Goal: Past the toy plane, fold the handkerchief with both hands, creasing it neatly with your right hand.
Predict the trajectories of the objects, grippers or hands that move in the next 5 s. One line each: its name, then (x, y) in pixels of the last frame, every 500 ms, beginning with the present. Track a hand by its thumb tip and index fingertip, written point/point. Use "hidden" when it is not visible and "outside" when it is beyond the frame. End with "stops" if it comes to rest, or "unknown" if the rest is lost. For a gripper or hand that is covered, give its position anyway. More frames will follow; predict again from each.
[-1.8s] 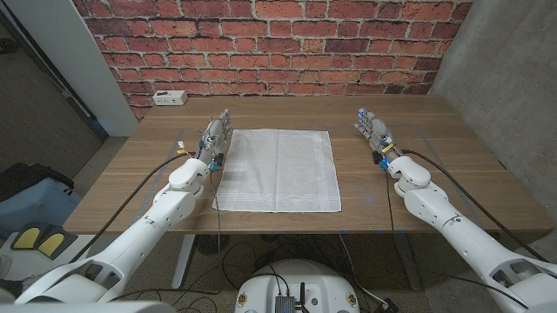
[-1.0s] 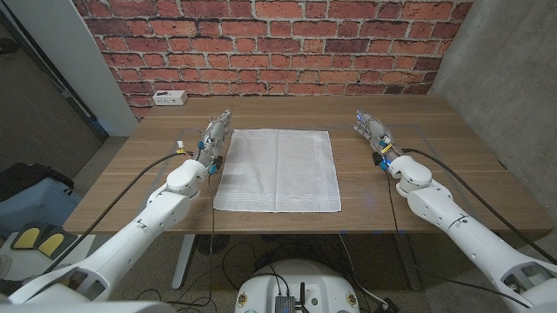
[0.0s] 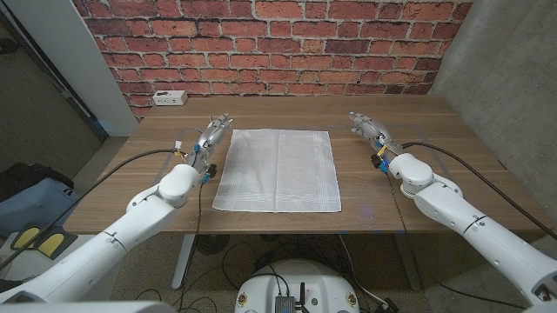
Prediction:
left robot hand: (232, 120)/(227, 114) (234, 124)/(227, 116) (235, 130)/(225, 121) (236, 137)/(225, 126) (235, 145)/(225, 130) (233, 152)/(223, 135) (231, 159)/(221, 141) (229, 165)/(220, 145) (226, 171)/(220, 151) (224, 178)/(219, 156) (222, 183)/(217, 162)
right robot hand: (352, 130)/(351, 114) (350, 130)/(347, 115) (345, 128)/(344, 118) (339, 129)/(342, 122) (335, 136)/(339, 128) (332, 145)/(336, 135) (330, 152)/(334, 141) (329, 159)/(333, 147) (330, 168)/(333, 154) (332, 177)/(333, 160) (332, 182)/(333, 166)

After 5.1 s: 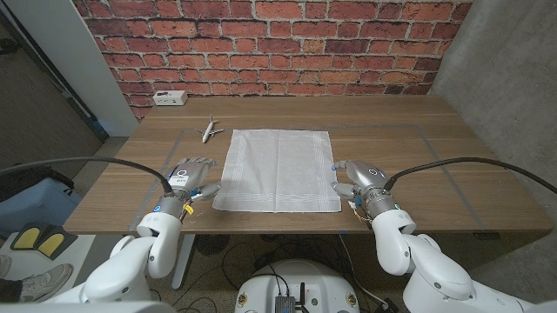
left robot hand: (221, 184)/(217, 163) (219, 190)/(215, 166) (218, 196)/(215, 171) (218, 197)/(216, 177) (218, 198)/(217, 183) (220, 198)/(218, 186) (222, 198)/(218, 190) (225, 197)/(219, 192) (225, 196)/(220, 192) (225, 196)/(220, 192) (229, 196)/(227, 190)
right robot hand: (332, 183)/(333, 167) (331, 191)/(331, 175) (326, 198)/(327, 181) (325, 201)/(324, 183) (325, 204)/(321, 186) (327, 206)/(324, 189) (329, 208)/(328, 193) (331, 208)/(329, 196) (331, 206)/(330, 198) (330, 203)/(329, 197) (327, 201)/(326, 194)

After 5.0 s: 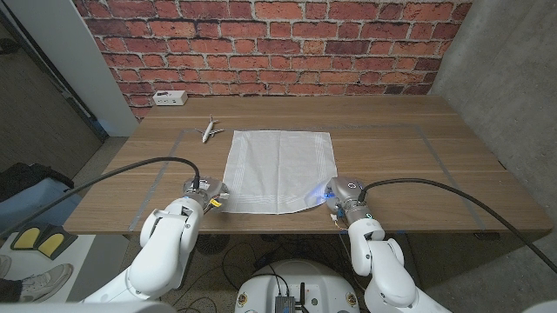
white handkerchief: (279, 171) (279, 171) (276, 172) (274, 169) (275, 169) (276, 169) (277, 169) (275, 166) (272, 165) (272, 162) (275, 160)
left robot hand: (229, 196)/(227, 190) (235, 200)/(231, 192) (229, 202)/(226, 193) (229, 204)/(225, 192) (236, 204)/(233, 188) (234, 203)/(232, 189) (238, 203)/(238, 193) (234, 199)/(235, 192) (228, 197)/(229, 190) (226, 195)/(228, 186) (225, 185)/(226, 177)
right robot hand: (327, 201)/(326, 194) (327, 197)/(326, 189) (328, 194)/(327, 186) (328, 190)/(328, 183) (330, 186)/(329, 178) (331, 181)/(331, 172) (332, 177)/(332, 170) (332, 177)/(332, 170) (332, 177)/(333, 170) (334, 177)/(335, 169) (338, 175)/(340, 167)

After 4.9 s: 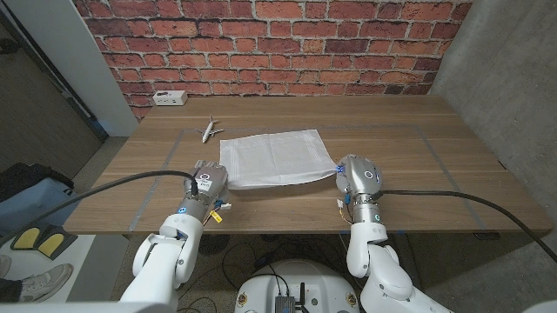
white handkerchief: (275, 160) (276, 161) (277, 161) (278, 162) (278, 160) (278, 158) (278, 156) (278, 154) (277, 152) (266, 157) (260, 160)
left robot hand: (225, 185)/(226, 177) (225, 183)/(225, 174) (225, 180)/(224, 172) (225, 177)/(223, 169) (221, 168)/(220, 160) (219, 158)/(218, 151) (219, 152)/(219, 144) (220, 146)/(220, 139) (222, 142)/(222, 135) stops
right robot hand: (338, 177)/(339, 169) (340, 169)/(341, 161) (343, 161)/(343, 153) (346, 153)/(345, 145) (343, 144)/(341, 137) (337, 136)/(338, 130) (336, 130)/(338, 125) (336, 125)/(337, 120) (334, 123)/(335, 118) stops

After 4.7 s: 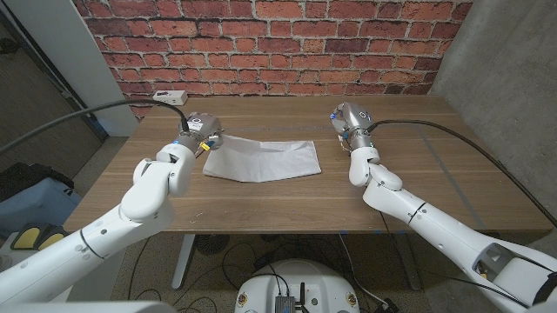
left robot hand: (222, 139)/(222, 133) (220, 137)/(220, 131) (219, 135)/(219, 130) (219, 135)/(219, 129) (222, 136)/(221, 127) (225, 136)/(223, 124) (229, 136)/(227, 120) (231, 138)/(230, 123) (230, 143)/(229, 130) (229, 150)/(227, 138) (227, 155)/(225, 142)
right robot hand: (332, 122)/(332, 116) (332, 121)/(331, 115) (332, 121)/(331, 115) (332, 121)/(331, 115) (332, 121)/(332, 115) (330, 121)/(330, 114) (324, 120)/(324, 113) (317, 125)/(316, 117) (311, 131)/(312, 124) (307, 138)/(307, 131) (301, 143)/(304, 137)

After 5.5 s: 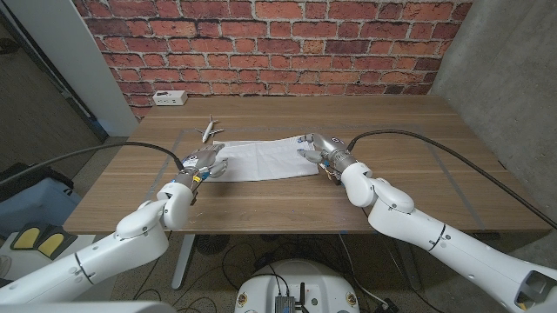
left robot hand: (227, 159)/(225, 145) (230, 160)/(226, 148) (232, 160)/(227, 150) (236, 160)/(228, 152) (239, 162)/(230, 154) (240, 163)/(231, 156) (240, 162)/(231, 156) (240, 162)/(232, 157) (242, 162)/(233, 157) (245, 162)/(237, 156) (248, 163)/(239, 156)
right robot hand: (298, 150)/(298, 140) (295, 159)/(297, 145) (295, 166)/(296, 149) (296, 172)/(296, 152) (297, 175)/(295, 154) (299, 175)/(292, 154) (300, 173)/(292, 155) (303, 170)/(293, 159) (304, 167)/(297, 159) (308, 163)/(301, 156) (305, 156)/(297, 149)

